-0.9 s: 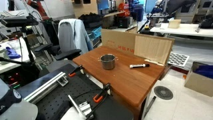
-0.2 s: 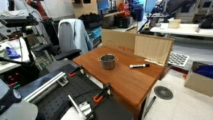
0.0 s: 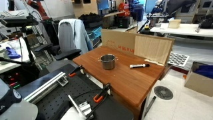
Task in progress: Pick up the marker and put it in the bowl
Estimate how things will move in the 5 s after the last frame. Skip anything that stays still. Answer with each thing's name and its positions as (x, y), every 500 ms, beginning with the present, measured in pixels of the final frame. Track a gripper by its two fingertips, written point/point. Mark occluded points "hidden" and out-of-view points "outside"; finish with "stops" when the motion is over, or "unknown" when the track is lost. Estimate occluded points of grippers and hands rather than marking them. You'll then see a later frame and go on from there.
black and white marker: (139, 66) (139, 66) (139, 66) (139, 66) (139, 66) (139, 66) (139, 66) (140, 66) (140, 67) (141, 66) (141, 60)
gripper: (87, 3)/(78, 4) (89, 5)/(80, 5) (116, 18)/(105, 14) (132, 38)/(123, 30) (144, 52)/(137, 42) (145, 65)/(139, 55) (149, 68)/(143, 59) (150, 72)/(145, 63) (150, 69)/(148, 65) (151, 67)/(150, 65) (152, 61)/(151, 59)

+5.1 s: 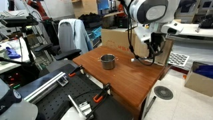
black and white marker: (141, 59) (135, 49) (122, 45) (112, 42) (110, 44) (111, 51) (112, 58) (111, 59) stops
gripper: (152, 59)/(150, 57) (146, 46)/(144, 45) (131, 41)/(129, 40) (119, 36)/(117, 36) (116, 37)/(114, 36) (118, 45)/(116, 44) (120, 53)/(117, 51) (122, 54)/(115, 50) (123, 52)/(114, 47) (119, 48)/(110, 42) (118, 48)/(110, 42)

